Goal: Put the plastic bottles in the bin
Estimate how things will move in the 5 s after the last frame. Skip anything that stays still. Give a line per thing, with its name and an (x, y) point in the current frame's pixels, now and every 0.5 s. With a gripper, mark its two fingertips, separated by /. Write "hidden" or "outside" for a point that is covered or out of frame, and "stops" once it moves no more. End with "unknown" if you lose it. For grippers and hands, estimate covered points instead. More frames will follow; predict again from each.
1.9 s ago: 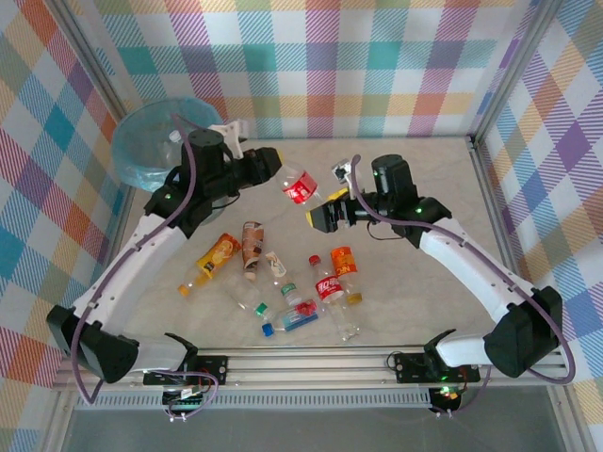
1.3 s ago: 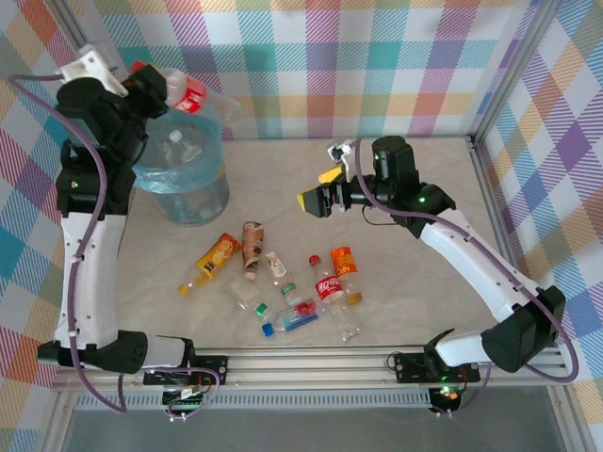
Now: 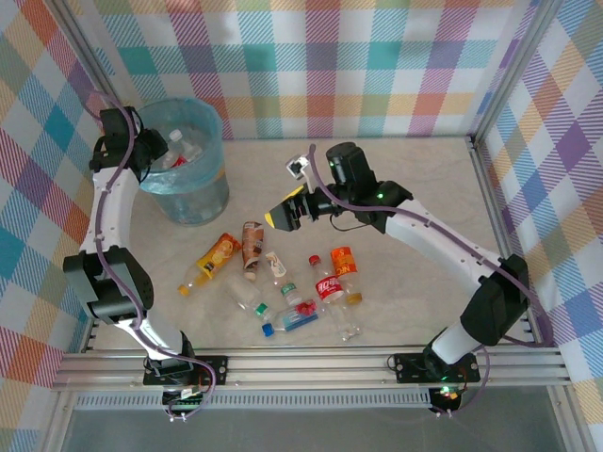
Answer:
clear bottle with red label: (173, 164) (180, 159) (185, 156) (184, 158) (184, 158) hidden hidden hidden hidden hidden (177, 158)
Coca-Cola bottle with red cap: (334, 299) (334, 299) (334, 299) (334, 299) (334, 299) (334, 299) (334, 299) (334, 299) (334, 295) (329, 283) (310, 255)
robot's left gripper: (148, 148)/(156, 142) (147, 138)/(154, 133) (141, 144)/(160, 128) (140, 140)/(159, 124) (164, 135)/(189, 125) (233, 170)/(260, 173) (234, 170)/(261, 174) (233, 170)/(261, 173) (234, 162)/(262, 166) (238, 161)/(267, 165) (276, 201)/(297, 203)
robot's right gripper: (267, 217)/(283, 203) (264, 219)/(281, 205) (263, 219)/(280, 204) (263, 221)/(282, 206) (305, 236)/(333, 226) (332, 296)/(355, 289) (334, 320)/(357, 314) (333, 325)/(355, 319) (338, 323)/(354, 319) (339, 316)/(352, 312) (314, 286)/(325, 279)

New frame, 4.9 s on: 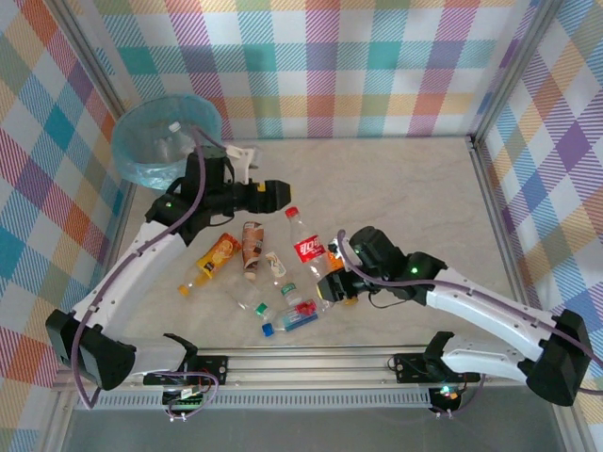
Coca-Cola bottle with red cap: (313, 257) (301, 246) (299, 248) (297, 242) (278, 208) (212, 131) (167, 129) (167, 148) (181, 152) stops
robot's left gripper: (270, 189)/(292, 191) (279, 210)/(296, 209) (280, 209)/(291, 209) (282, 207)/(290, 207) (263, 174)/(272, 173) (163, 96)/(174, 91) (114, 97)/(124, 91) (130, 123)/(140, 118) (151, 127)/(161, 123) (161, 132)/(170, 128) (162, 141)/(183, 133)
robot's right gripper: (319, 289)/(331, 283) (306, 280)/(317, 273) (303, 282)/(314, 274) (300, 282)/(313, 273) (291, 259)/(317, 240) (285, 242)/(311, 222) (263, 233)/(288, 212) (259, 235)/(283, 217) (257, 239)/(281, 221) stops

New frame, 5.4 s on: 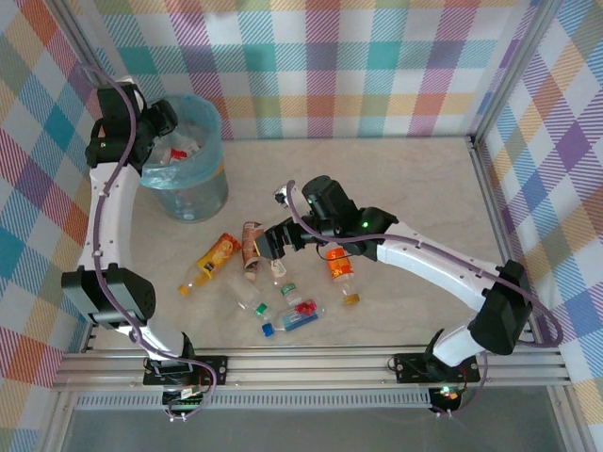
orange-label bottle with gold cap: (342, 272) (342, 272) (342, 272) (341, 272) (335, 260) (313, 218) (298, 205) (296, 213) (291, 211) (267, 195) (221, 156)
robot's left gripper: (146, 121)/(166, 112) (156, 130)/(175, 121) (230, 184)/(253, 185) (228, 197)/(251, 200) (229, 202)/(256, 205) (269, 205)/(291, 205) (279, 194)/(295, 196) (282, 188)/(295, 190) (281, 187)/(291, 190) (246, 172)/(263, 172) (178, 118)/(200, 114)
robot's right gripper: (256, 244)/(281, 227) (288, 251)/(316, 235) (328, 278)/(358, 266) (331, 281)/(352, 272) (335, 274)/(351, 267) (304, 221)/(318, 210) (292, 216)/(304, 203) (289, 225)/(298, 211) (288, 227)/(298, 210) (286, 226)/(306, 200) (265, 220)/(283, 193)

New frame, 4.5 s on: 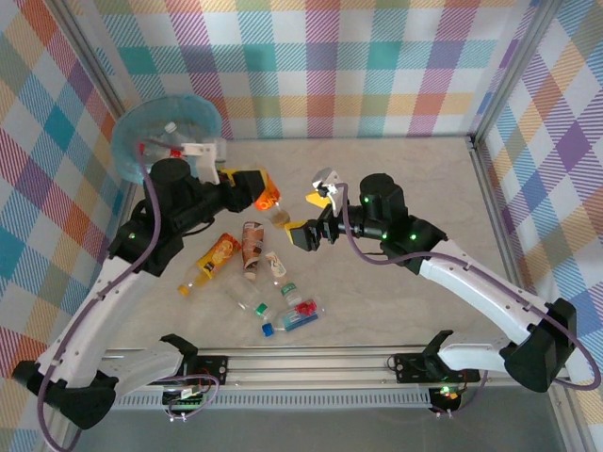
orange-label bottle with gold cap: (267, 195) (221, 156) (175, 117) (188, 133) (194, 147) stops
clear bottle with cream and green label: (283, 279) (283, 279) (283, 279) (283, 279) (283, 279) (283, 279) (283, 279) (283, 279) (283, 279) (286, 274) (288, 250)
robot's left gripper: (248, 172)/(264, 173) (179, 119)/(201, 114) (127, 83)/(148, 73) (168, 119)/(184, 110) (175, 135)/(195, 123) (164, 123)/(186, 109) (179, 147)/(208, 139) (194, 201)/(222, 195) (192, 212)/(221, 207) (191, 212)/(220, 208) (202, 209)/(233, 205)
robot's right gripper: (286, 227)/(306, 200) (266, 220)/(284, 193) (259, 226)/(275, 200) (262, 230)/(278, 204) (268, 234)/(284, 207) (270, 237)/(286, 211) (276, 264)/(293, 242) (274, 283)/(296, 265) (267, 279)/(290, 263) (272, 275)/(289, 265) (274, 253)/(289, 241)

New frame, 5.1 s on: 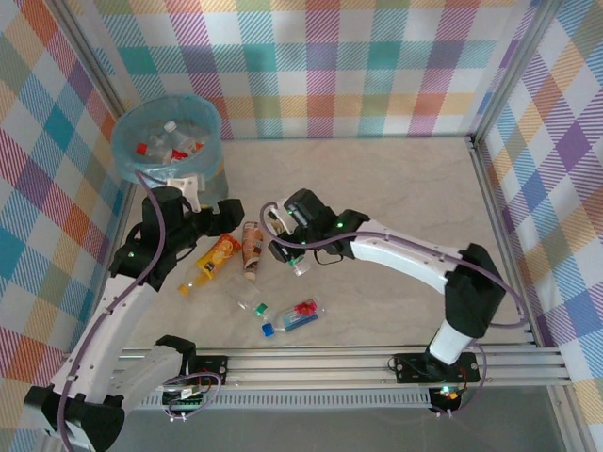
clear bottle with cream and green label: (288, 245) (291, 231) (293, 217) (290, 210) (279, 190) (231, 139) (193, 121) (175, 134) (161, 144) stops
robot's left gripper: (209, 207)/(239, 204) (247, 188)/(268, 186) (276, 197)/(291, 200) (278, 196)/(287, 197) (261, 177)/(273, 178) (221, 121)/(239, 119) (118, 81)/(138, 71) (123, 112)/(140, 103) (136, 130)/(153, 123) (134, 129)/(159, 118) (132, 110)/(147, 103)
robot's right gripper: (274, 248)/(289, 235) (275, 234)/(287, 216) (278, 231)/(289, 212) (280, 231)/(294, 206) (278, 233)/(299, 200) (258, 210)/(280, 175) (249, 216)/(269, 185) (242, 218)/(261, 191) (243, 221)/(262, 195) (242, 223)/(260, 198) (240, 226)/(258, 202)

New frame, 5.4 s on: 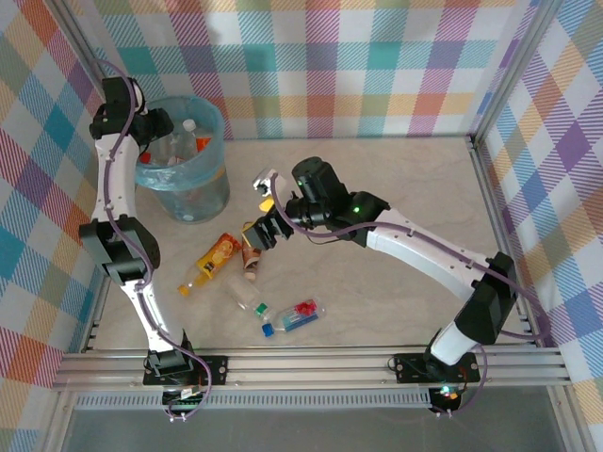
blue-capped bottle with red flower label: (295, 316) (295, 316) (295, 316) (295, 316) (300, 312) (306, 287) (309, 251) (304, 243) (302, 242) (299, 232) (229, 137)
robot's left gripper: (151, 130)/(166, 124) (154, 127)/(174, 120) (188, 185)/(212, 185) (188, 187)/(214, 188) (196, 177)/(220, 180) (241, 171)/(260, 186) (286, 196)/(294, 228) (296, 215)/(298, 244) (297, 223)/(298, 235) (292, 210)/(295, 222) (212, 113)/(226, 116)
robot's right gripper: (243, 233)/(260, 209) (294, 304)/(293, 268) (297, 331)/(286, 296) (301, 330)/(293, 307) (304, 322)/(299, 303) (313, 295)/(315, 274) (306, 265)/(308, 243) (296, 260)/(297, 237) (296, 260)/(297, 236) (296, 262)/(300, 219) (294, 244)/(308, 203)

